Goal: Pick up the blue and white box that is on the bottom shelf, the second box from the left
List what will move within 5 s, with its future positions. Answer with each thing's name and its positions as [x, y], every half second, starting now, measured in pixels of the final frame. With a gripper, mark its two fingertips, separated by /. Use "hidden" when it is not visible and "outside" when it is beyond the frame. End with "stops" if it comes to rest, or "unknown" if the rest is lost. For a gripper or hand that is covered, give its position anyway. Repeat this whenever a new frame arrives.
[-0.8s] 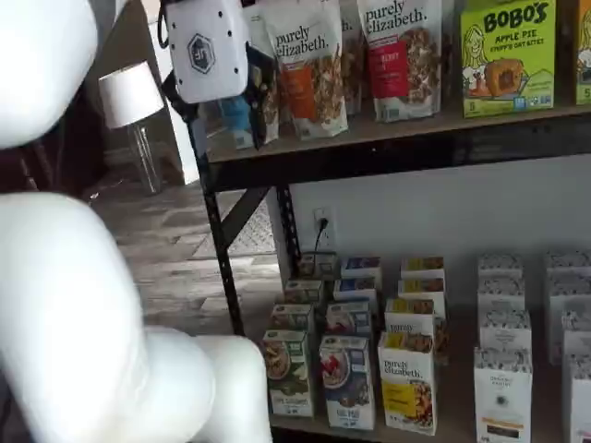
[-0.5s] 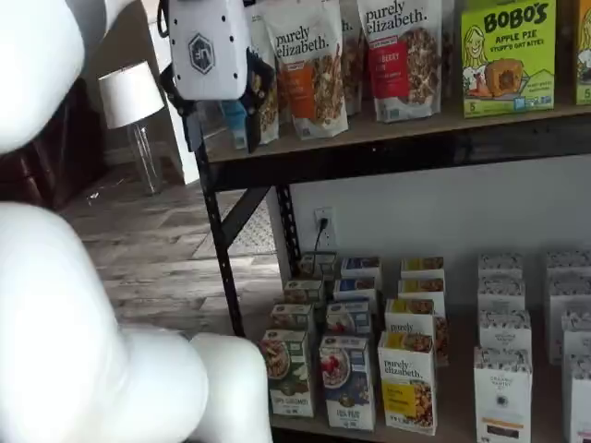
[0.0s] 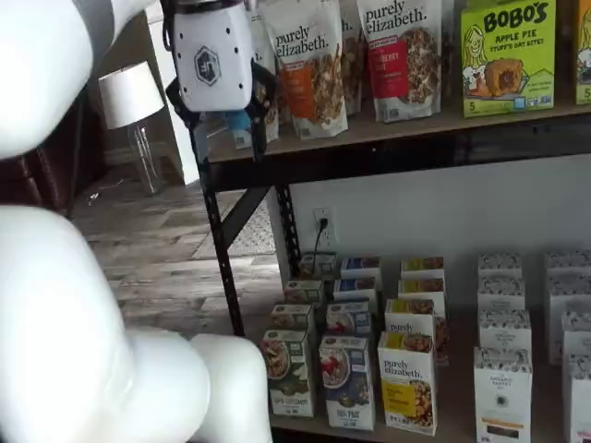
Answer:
gripper: [203, 152]/[256, 152] [220, 179]/[270, 180] [236, 215]/[284, 216] [249, 240]/[294, 243] [260, 260]/[303, 262] [274, 276]/[315, 278] [279, 284]/[319, 286] [277, 293]/[316, 295] [283, 301]/[321, 302] [294, 313]/[331, 314] [301, 324]/[337, 324]

